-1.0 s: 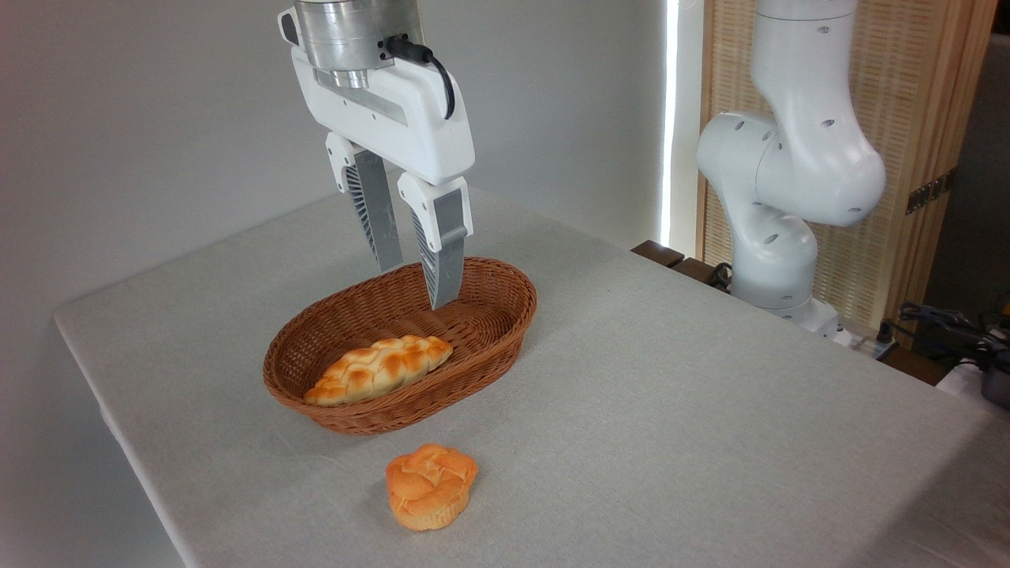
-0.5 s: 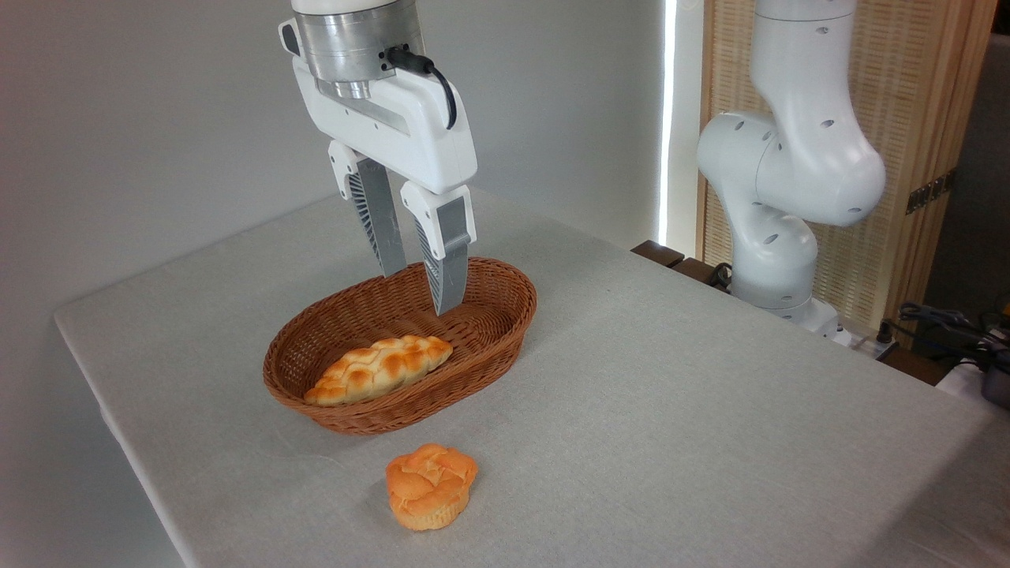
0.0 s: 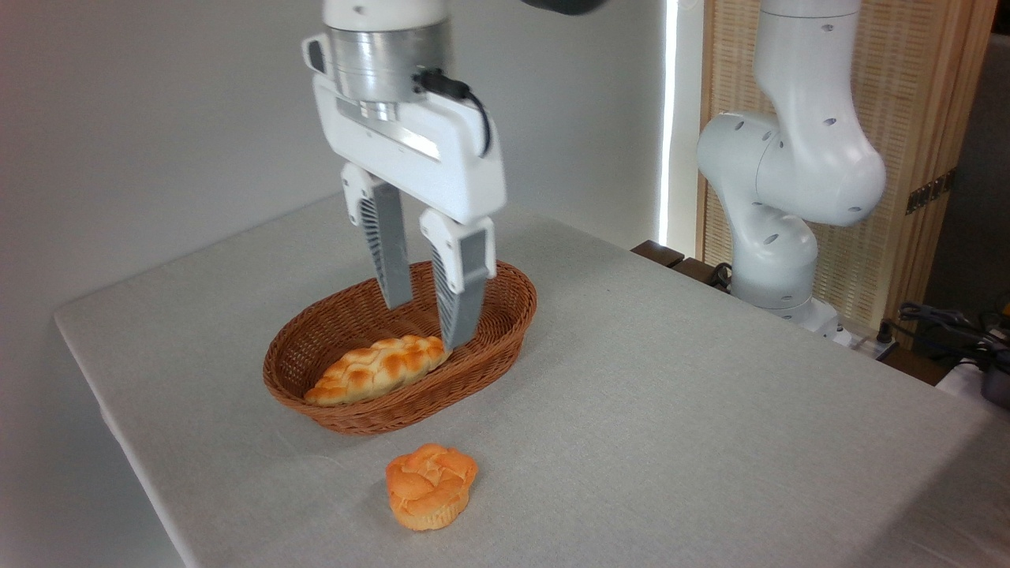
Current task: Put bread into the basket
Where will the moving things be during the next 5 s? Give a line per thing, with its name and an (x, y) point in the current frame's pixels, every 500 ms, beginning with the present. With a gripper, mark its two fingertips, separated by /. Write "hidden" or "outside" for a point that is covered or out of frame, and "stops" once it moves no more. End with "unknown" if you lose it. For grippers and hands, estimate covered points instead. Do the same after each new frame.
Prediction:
orange muffin-shaped bread: (431, 486) (431, 486) (431, 486) (431, 486) (427, 485) (421, 484) (415, 483) (426, 424) (442, 350) (455, 295) (459, 314)
robot gripper: (398, 305)/(456, 346) (401, 365)/(450, 413) (400, 415)/(441, 465) (408, 447)/(444, 494) (413, 457)/(444, 498) (411, 459)/(435, 492) (408, 460)/(426, 486) (419, 404)/(436, 425) (434, 333)/(451, 351) (445, 276)/(463, 293) (426, 269)/(458, 293)

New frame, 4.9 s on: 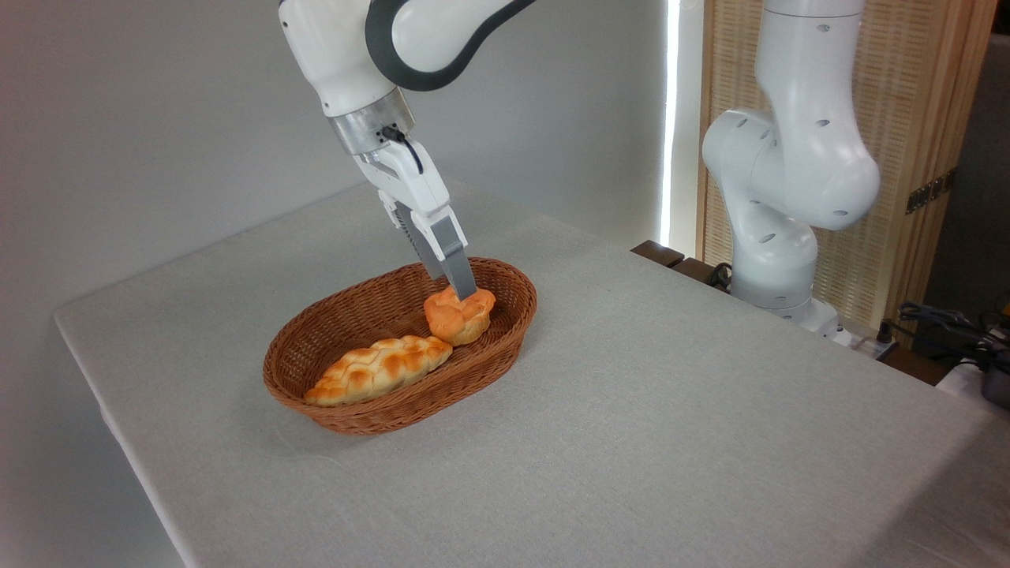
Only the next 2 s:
robot gripper: (437, 276)/(467, 298) (380, 241)/(423, 270) (388, 273)/(440, 309) stops

